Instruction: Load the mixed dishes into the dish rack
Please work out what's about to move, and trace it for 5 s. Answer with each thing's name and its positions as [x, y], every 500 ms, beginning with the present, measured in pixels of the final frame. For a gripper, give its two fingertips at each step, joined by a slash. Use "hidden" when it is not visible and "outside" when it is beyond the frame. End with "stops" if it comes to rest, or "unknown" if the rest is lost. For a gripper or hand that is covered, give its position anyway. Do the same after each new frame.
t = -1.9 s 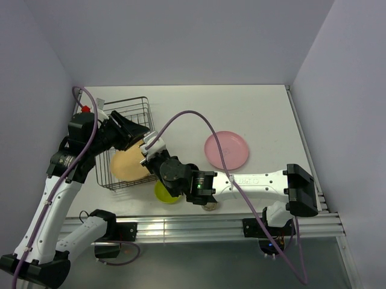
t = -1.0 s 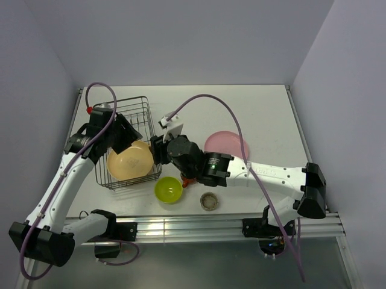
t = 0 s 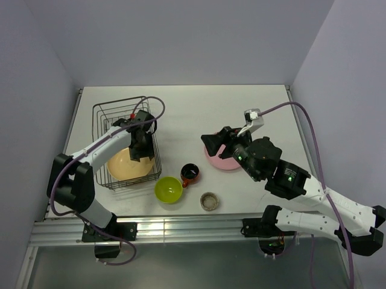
tan plate: [130, 161] [133, 161] [135, 162] [135, 162] [133, 162] [126, 163] [125, 143] [116, 117] [124, 114] [126, 117] [126, 117]
robot's left gripper: [140, 161]/[150, 159] [142, 167]/[153, 166] [143, 165]/[155, 163] [146, 166]/[157, 164] [144, 170]/[155, 169] [146, 165]/[146, 165] [144, 140]/[144, 140] [130, 109]/[130, 109] [132, 110]/[132, 110] [129, 114]/[129, 114] [130, 113]/[130, 113]
robot's right gripper: [202, 135]/[217, 133] [207, 137]/[222, 135] [207, 138]/[222, 136] [207, 138]/[222, 136] [208, 140]/[223, 138] stops

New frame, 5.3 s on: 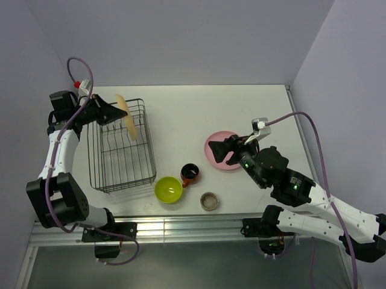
tan plate: [126, 117] [124, 117] [126, 124] stops
pink plate: [226, 150] [226, 150] [226, 150] [226, 150] [226, 150] [223, 150] [217, 145] [213, 136] [207, 143] [194, 139] [146, 110]
robot's left gripper: [127, 113]/[127, 113] [123, 113]/[123, 113] [121, 123]/[123, 119] [116, 129]/[124, 119] [119, 121]/[131, 114] [171, 141]/[187, 145] [181, 151]/[197, 166] [197, 156]/[208, 177] [204, 155]/[210, 174] [202, 155]/[204, 160] [148, 116]/[151, 117]
robot's right gripper: [210, 141]/[225, 139] [208, 141]/[224, 139] [206, 142]/[222, 140] [223, 141]/[240, 147] [230, 161]/[243, 170] [232, 163]/[233, 165] [235, 162]/[235, 162] [233, 148]/[233, 148] [228, 153]/[228, 153] [224, 152]/[224, 152] [223, 137]/[239, 142]

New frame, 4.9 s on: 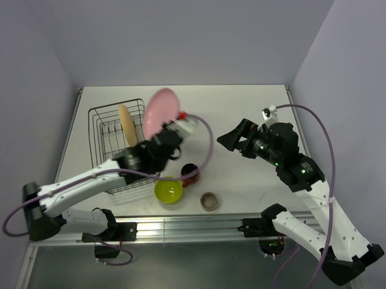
pink plate: [161, 114] [80, 92] [107, 117] [110, 120] [111, 120] [112, 119] [113, 123] [115, 126] [116, 125] stops
robot's left gripper: [170, 130]/[172, 131] [94, 99]/[96, 98] [112, 117]/[114, 116] [113, 120]/[115, 120] [115, 119]/[117, 119] [114, 123]/[116, 123] [115, 124]/[117, 124] [117, 126]/[119, 126] [113, 120]/[122, 116] [102, 122]/[118, 113] [131, 126]/[149, 125]
robot's right gripper: [219, 138]/[234, 144] [225, 139]/[241, 144] [222, 145]/[238, 150] [221, 148]/[237, 152] [220, 148]/[236, 152] [219, 149]/[235, 153] [219, 149]/[234, 153] [218, 149]/[234, 153] [212, 153]/[228, 157] [194, 172]/[212, 172] [192, 173]/[209, 173]

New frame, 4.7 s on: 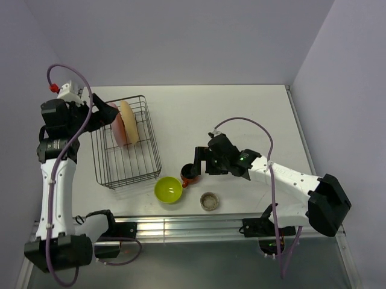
red mug with black interior: [190, 174] [190, 174] [189, 172] [187, 160] [185, 152] [183, 151] [182, 151] [182, 151] [165, 145] [143, 137] [138, 149]
robot's left gripper: [100, 117]/[118, 110] [144, 141]/[161, 141] [151, 152]/[166, 151] [165, 152]/[176, 153] [176, 157]/[181, 149] [181, 155]/[180, 145] [185, 155]/[181, 144] [185, 156]/[181, 146] [177, 155]/[175, 145] [137, 141]/[150, 131] [129, 153]/[147, 146]
robot's right gripper: [192, 171]/[211, 171] [192, 172]/[204, 172] [196, 173]/[197, 173] [191, 155]/[192, 155] [185, 152]/[186, 152] [182, 150]/[183, 150] [180, 148]/[181, 148] [180, 149]/[180, 149] [179, 147]/[190, 148] [194, 146]/[211, 149] [188, 160]/[206, 159]

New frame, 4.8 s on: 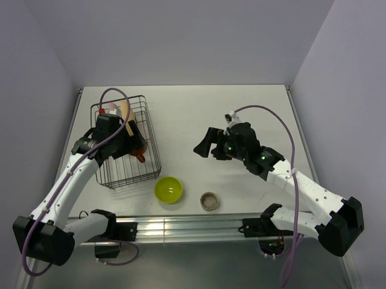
red mug with black interior: [137, 148] [139, 151] [141, 155] [142, 155] [142, 154] [143, 154] [142, 156] stops
lime green bowl: [168, 190] [168, 190] [168, 190] [167, 190] [165, 191] [165, 191] [165, 191] [166, 188] [168, 179] [171, 167] [171, 167]
robot's left gripper: [129, 151]/[146, 144] [132, 159]/[150, 153] [134, 158]/[152, 153] [134, 157]/[152, 153] [135, 155]/[153, 151] [134, 156]/[152, 152] [133, 159]/[153, 154] [128, 156]/[148, 150] [131, 140]/[150, 135] [154, 160]/[161, 153] [161, 162]/[161, 152]
robot's right gripper: [194, 150]/[211, 152] [181, 177]/[199, 173] [173, 188]/[189, 183] [172, 189]/[180, 186] [176, 188]/[177, 188] [176, 188]/[177, 188] [176, 187]/[177, 187] [176, 187]/[177, 186] [177, 177]/[177, 177] [179, 164]/[180, 164] [178, 164]/[179, 163]

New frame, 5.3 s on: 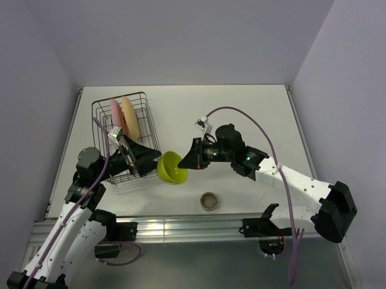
lime green bowl: [172, 167] [172, 165] [173, 160] [173, 157] [170, 157] [167, 158] [165, 157] [164, 157] [162, 159] [142, 153] [119, 153]
robot's left gripper: [160, 163]/[161, 153] [159, 164]/[161, 154] [158, 165]/[161, 156] [158, 169]/[162, 159] [159, 165]/[162, 155] [158, 163]/[162, 154] [154, 161]/[160, 154] [153, 161]/[159, 154] [153, 163]/[160, 157] [135, 155]/[146, 149] [110, 158]/[126, 151]
robot's right gripper: [179, 164]/[179, 164] [177, 164]/[177, 164] [178, 162]/[178, 162] [180, 154]/[181, 154] [176, 155]/[176, 155] [174, 157]/[174, 157] [172, 155]/[173, 155] [171, 156]/[172, 155] [162, 154]/[175, 152] [176, 145]/[192, 146] [184, 148]/[200, 148]

